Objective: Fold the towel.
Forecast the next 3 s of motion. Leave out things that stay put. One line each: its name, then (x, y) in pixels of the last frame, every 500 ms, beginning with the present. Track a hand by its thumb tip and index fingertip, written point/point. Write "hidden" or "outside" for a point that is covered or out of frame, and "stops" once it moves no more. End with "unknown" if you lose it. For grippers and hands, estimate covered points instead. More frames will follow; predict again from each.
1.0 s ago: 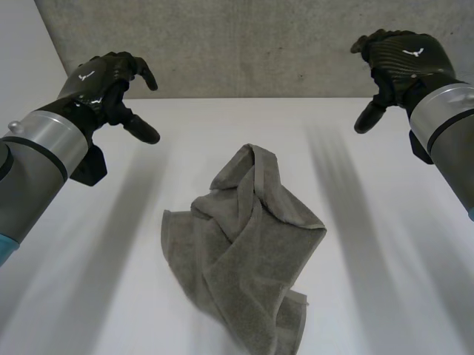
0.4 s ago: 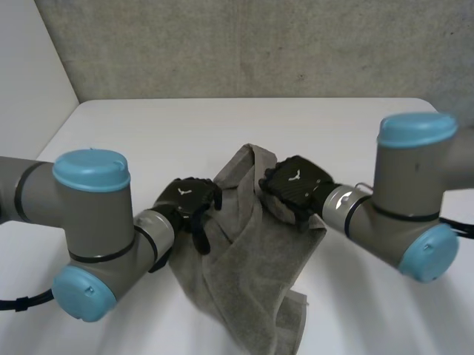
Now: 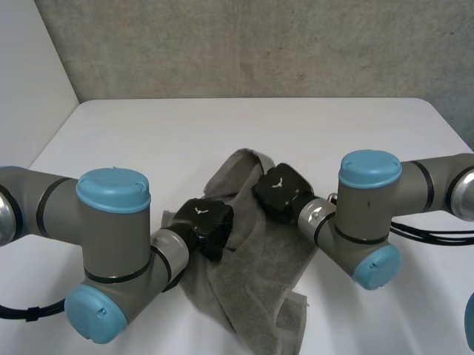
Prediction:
gray towel: (244, 250) (247, 246) (247, 246) (249, 243) (227, 222) (212, 208) (211, 209)
left robot hand: (216, 257)/(224, 244) (180, 186)/(187, 171) (193, 206)/(206, 169) (219, 269)/(235, 240) (183, 211)/(196, 193) (174, 193)/(190, 169) (200, 224)/(221, 175)
right robot hand: (276, 217)/(259, 203) (351, 177)/(336, 158) (340, 223)/(300, 169) (343, 235)/(303, 181) (340, 244)/(299, 190) (325, 251)/(285, 195) (298, 238)/(261, 180)

